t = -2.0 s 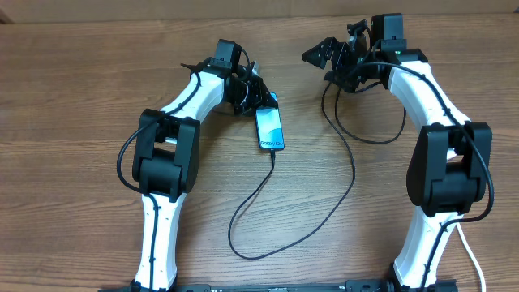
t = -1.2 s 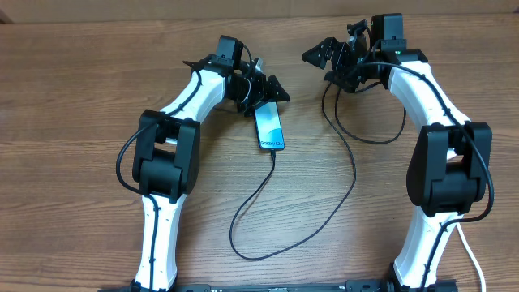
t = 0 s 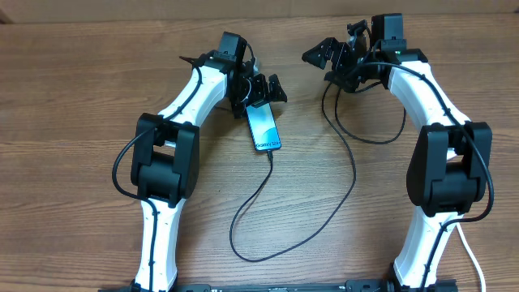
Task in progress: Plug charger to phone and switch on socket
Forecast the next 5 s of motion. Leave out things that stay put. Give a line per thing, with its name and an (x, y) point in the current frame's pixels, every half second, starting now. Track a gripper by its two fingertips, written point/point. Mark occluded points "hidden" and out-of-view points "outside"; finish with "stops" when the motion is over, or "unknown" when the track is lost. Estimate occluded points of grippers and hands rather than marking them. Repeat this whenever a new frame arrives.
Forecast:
robot's left gripper: (256, 112)/(284, 98) (251, 111)/(280, 97) (248, 110)/(277, 96) (244, 112)/(274, 101) (206, 82)/(244, 75) (181, 72)/(227, 64) stops
robot's right gripper: (305, 58)/(325, 75) (305, 58)/(325, 76) (305, 58)/(325, 76) (305, 60)/(326, 78) (307, 60)/(328, 78) (309, 60)/(331, 78) (309, 61)/(332, 79) (343, 53)/(358, 77) (394, 48)/(411, 74) (443, 56)/(458, 87) (456, 84)/(481, 107)

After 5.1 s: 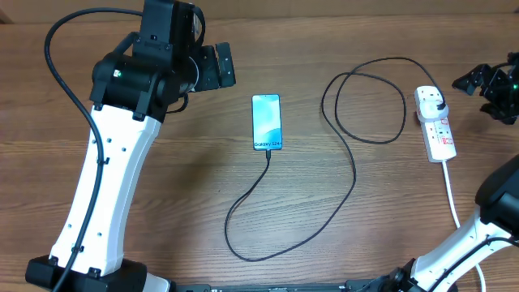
robot's right gripper: (455, 85)/(482, 106) (444, 84)/(468, 97) (437, 91)/(461, 103) (430, 97)/(453, 109) (429, 98)/(453, 110) (425, 104)/(448, 117) (425, 104)/(448, 116) (420, 105)/(444, 116) stops

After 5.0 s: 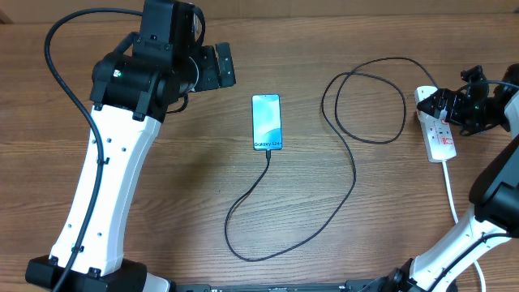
robot's right gripper: (419, 106)/(445, 117) (418, 108)/(443, 119) (418, 108)/(443, 119) (418, 109)/(444, 119) (417, 109)/(442, 120) (414, 109)/(440, 120) (416, 108)/(443, 122) (430, 91)/(460, 110) (450, 74)/(482, 97) (455, 69)/(487, 93) (454, 68)/(485, 92)

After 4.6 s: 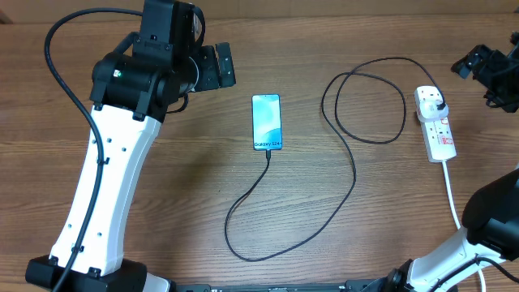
robot's left gripper: (180, 73)/(227, 64) (180, 73)/(227, 64) (180, 73)/(227, 64) (180, 73)/(227, 64) (174, 75)/(221, 66) (164, 92)/(210, 85) (159, 100)/(205, 99) (140, 127)/(187, 124) (130, 157)/(175, 151) (125, 165)/(170, 157) (129, 175)/(172, 168)

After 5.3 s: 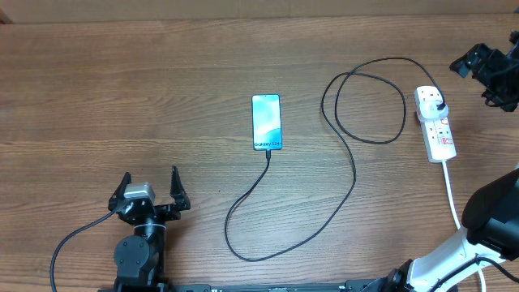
robot's right gripper: (454, 68)/(485, 92) (454, 68)/(485, 92) (454, 68)/(485, 92) (454, 68)/(485, 92) (454, 68)/(485, 92) (454, 68)/(485, 92) (454, 68)/(485, 92) (452, 65)/(483, 89) (426, 46)/(461, 64) (413, 51)/(450, 65) (391, 91)/(425, 95)

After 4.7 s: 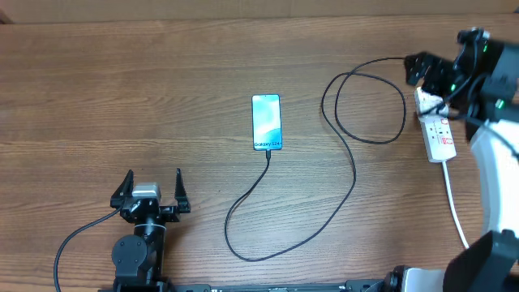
robot's right gripper: (406, 64)/(442, 75) (388, 104)/(424, 105) (382, 133)/(420, 131) (369, 151)/(410, 144) (366, 165)/(406, 159) (371, 166)/(414, 159) stops

